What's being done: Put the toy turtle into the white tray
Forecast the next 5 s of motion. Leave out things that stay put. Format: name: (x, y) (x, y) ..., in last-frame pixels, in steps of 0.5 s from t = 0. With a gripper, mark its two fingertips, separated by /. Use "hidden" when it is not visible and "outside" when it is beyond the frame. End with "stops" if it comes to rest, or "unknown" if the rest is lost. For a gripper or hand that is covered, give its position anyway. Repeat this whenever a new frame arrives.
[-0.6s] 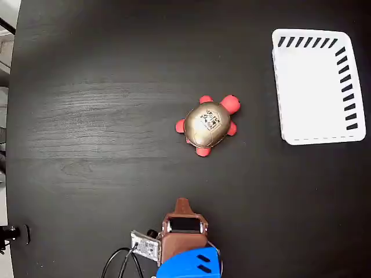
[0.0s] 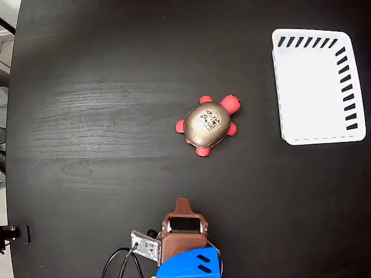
red toy turtle with gold shell: (208, 124) (208, 124) (208, 124) (208, 124) (208, 124) (208, 124) (208, 121) (208, 119) (215, 117) (234, 113) (302, 82)
brown gripper on blue arm: (182, 198)/(183, 202) (185, 191)/(186, 196) (189, 184)/(189, 189) (194, 168)/(195, 177) (198, 136)/(208, 156) (193, 107)/(219, 142) (195, 106)/(219, 138) (197, 106)/(218, 135) (206, 102)/(224, 133) (228, 94)/(241, 132) (307, 64)/(297, 102)

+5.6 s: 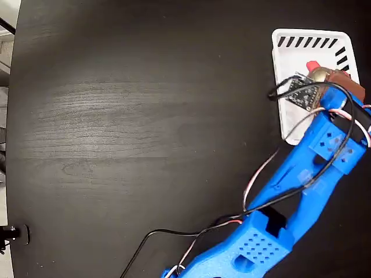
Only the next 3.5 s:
red toy turtle with gold shell: (325, 89) (314, 86) (312, 83) (311, 80) (310, 76) stops
brown gripper on blue arm: (332, 72)/(317, 105) (334, 63)/(314, 103) (291, 73)/(277, 103) (245, 85)/(238, 104) (199, 97)/(199, 104) (185, 163)/(185, 168) (186, 189)/(186, 193) (186, 197)/(186, 201)

